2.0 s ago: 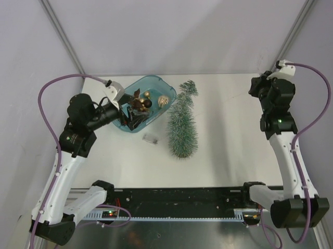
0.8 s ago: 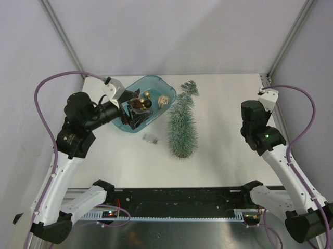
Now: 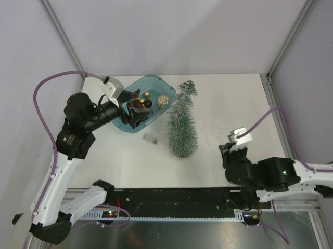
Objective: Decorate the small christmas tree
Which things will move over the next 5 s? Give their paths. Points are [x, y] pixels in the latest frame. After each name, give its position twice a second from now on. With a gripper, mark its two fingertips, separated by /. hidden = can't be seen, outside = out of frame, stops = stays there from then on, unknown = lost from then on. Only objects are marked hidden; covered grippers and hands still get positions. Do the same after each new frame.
thin wire string lights: [196, 132] [182, 141] [170, 141] [168, 140] [167, 140] [167, 140] [168, 139] [168, 139] [168, 138] [165, 135] [162, 131]
robot's left gripper: [138, 95]/[151, 109] [140, 96]/[153, 110] [145, 119]/[152, 140] [141, 127]/[147, 150] [121, 104]/[137, 121] [122, 112]/[136, 132] [135, 129]/[141, 153] [148, 129]/[149, 141] [145, 129]/[145, 129] [115, 89]/[115, 89] [114, 73]/[114, 73]
robot's right gripper: [220, 145]/[220, 145] [194, 163]/[194, 163] [174, 160]/[174, 160] [169, 156]/[169, 156] [168, 156]/[168, 156] [170, 153]/[170, 153] [173, 151]/[173, 151] [172, 151]/[172, 151] [173, 151]/[173, 151] [173, 153]/[173, 153] [168, 156]/[168, 156]

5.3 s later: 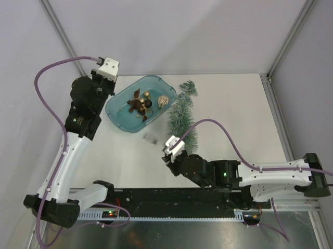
thin wire string lights: [159, 128] [165, 123] [171, 119] [176, 118] [179, 120] [178, 121] [177, 122] [176, 123] [176, 125] stops
robot's left gripper: [111, 72]/[111, 72] [116, 57]/[116, 57] [147, 50]/[147, 50] [185, 47]/[188, 50] [208, 58]/[212, 65] [213, 61]/[215, 69] [196, 43]/[206, 60] [132, 34]/[151, 48] [146, 91]/[158, 101] [165, 105]/[173, 116] [178, 94]/[185, 104]
robot's right gripper: [163, 157]/[165, 154] [163, 152]/[172, 142] [201, 108]/[214, 101] [230, 75]/[242, 76] [222, 83]/[230, 86] [219, 87]/[226, 90] [205, 101]/[212, 104] [206, 102]/[214, 105] [203, 103]/[212, 106] [201, 106]/[210, 108] [196, 107]/[204, 110]

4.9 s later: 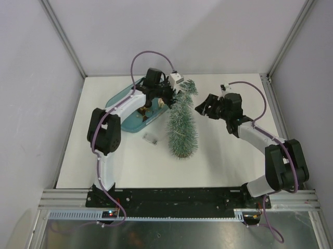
thin wire string lights: [179, 125] [180, 122] [180, 122] [180, 122] [181, 122] [181, 122] [182, 123] [187, 123] [188, 125] [183, 133] [179, 136]
robot's left gripper: [177, 96]/[183, 106] [191, 89]/[194, 94] [198, 86]/[200, 91] [199, 87]/[201, 90] [200, 88]/[201, 91] [201, 88]/[202, 91] [199, 80]/[203, 92] [165, 63]/[175, 75] [158, 66]/[167, 82] [173, 77]/[179, 95] [166, 72]/[175, 90]
robot's right gripper: [196, 108]/[205, 110] [204, 104]/[211, 107] [205, 97]/[208, 101] [203, 99]/[207, 103] [201, 93]/[207, 93] [199, 95]/[201, 95] [202, 97]/[202, 97] [228, 97]/[228, 97] [233, 115]/[233, 115] [205, 161]/[205, 161] [175, 174]/[175, 174]

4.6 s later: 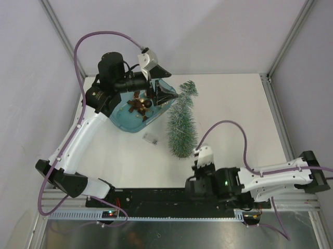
thin wire string lights: [182, 135] [178, 136] [175, 134] [174, 134] [174, 133] [174, 133] [174, 132] [174, 131] stops
robot's left gripper: [172, 76]/[178, 94] [160, 68]/[171, 85] [129, 77]/[147, 90] [122, 89]/[140, 100] [122, 89]/[139, 99] [113, 87]/[131, 96] [106, 87]/[125, 94] [101, 92]/[120, 98] [97, 104]/[113, 108] [103, 117]/[118, 124] [125, 122]/[131, 136]
robot's right gripper: [199, 169]/[199, 169] [167, 170]/[167, 170] [147, 164]/[147, 164] [141, 151]/[142, 150] [139, 144]/[148, 137] [130, 148]/[145, 135] [116, 140]/[132, 126] [115, 136]/[130, 122] [114, 123]/[129, 110] [113, 115]/[129, 102] [114, 112]/[131, 101]

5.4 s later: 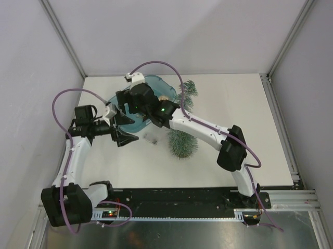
thin wire string lights: [174, 129] [174, 129] [174, 129] [174, 129] [174, 129] [175, 130] [176, 132] [178, 134] stops
robot's left gripper: [135, 122]/[139, 137] [138, 115]/[144, 125] [142, 114]/[144, 116] [143, 113]/[143, 113] [142, 113]/[142, 113] [138, 114]/[142, 116] [136, 117]/[141, 119] [134, 117]/[140, 120] [136, 118]/[141, 121] [138, 119]/[144, 123] [139, 119]/[144, 123]
robot's right gripper: [119, 106]/[136, 100] [120, 100]/[137, 96] [121, 98]/[139, 95] [122, 95]/[140, 93] [119, 97]/[136, 93] [154, 99]/[176, 93] [184, 143]/[206, 136] [179, 172]/[193, 162] [192, 156]/[207, 152] [198, 159]/[209, 157] [200, 161]/[200, 161]

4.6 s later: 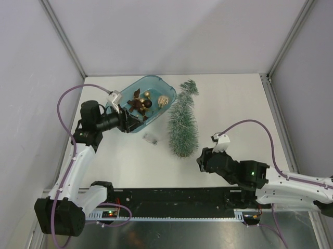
thin wire string lights: [179, 135] [179, 135] [178, 135] [178, 134] [177, 133] [176, 132] [175, 131] [175, 127] [177, 126] [179, 125] [180, 125]
robot's left gripper: [138, 118]/[143, 122] [140, 122]/[145, 125] [144, 130]/[147, 135] [148, 137]/[148, 143] [149, 135]/[150, 143] [150, 137]/[150, 140] [148, 132]/[148, 132] [145, 106]/[145, 106] [161, 96]/[161, 96] [180, 93]/[180, 93] [195, 92]/[195, 92]
robot's right gripper: [198, 159]/[207, 158] [198, 167]/[198, 167] [185, 174]/[185, 174] [167, 162]/[167, 162] [156, 153]/[156, 153] [152, 152]/[152, 152] [150, 153]/[157, 147] [178, 132]/[189, 126] [216, 111]/[229, 109] [221, 94]/[231, 100] [203, 101]/[211, 106]

